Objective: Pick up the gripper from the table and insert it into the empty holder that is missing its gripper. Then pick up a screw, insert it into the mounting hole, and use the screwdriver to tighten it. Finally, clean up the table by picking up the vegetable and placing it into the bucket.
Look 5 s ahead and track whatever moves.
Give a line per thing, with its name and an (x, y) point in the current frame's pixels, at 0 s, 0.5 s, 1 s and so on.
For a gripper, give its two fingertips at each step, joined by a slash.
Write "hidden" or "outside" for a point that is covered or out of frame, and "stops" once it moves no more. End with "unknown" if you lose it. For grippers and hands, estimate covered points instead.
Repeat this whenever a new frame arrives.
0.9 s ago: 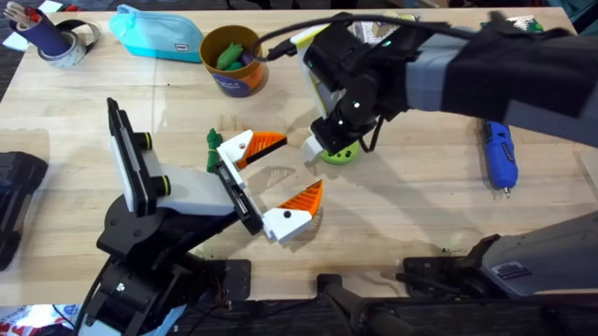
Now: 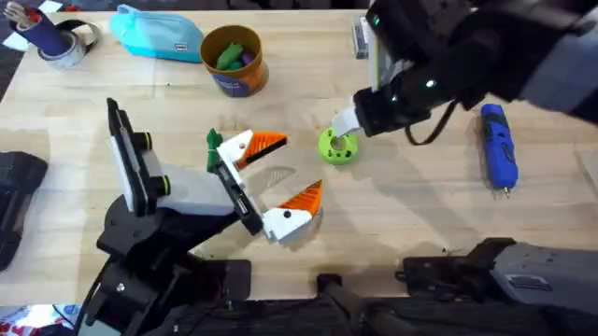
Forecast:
robot's right gripper: (346, 130)/(373, 123) (346, 152)/(361, 147) (345, 154)/(352, 152) (345, 155)/(352, 153) (347, 155)/(347, 155) (347, 139)/(347, 139) (330, 97)/(330, 97) (276, 112)/(276, 112) (251, 139)/(251, 139) (248, 142)/(248, 142) (247, 146)/(247, 146)

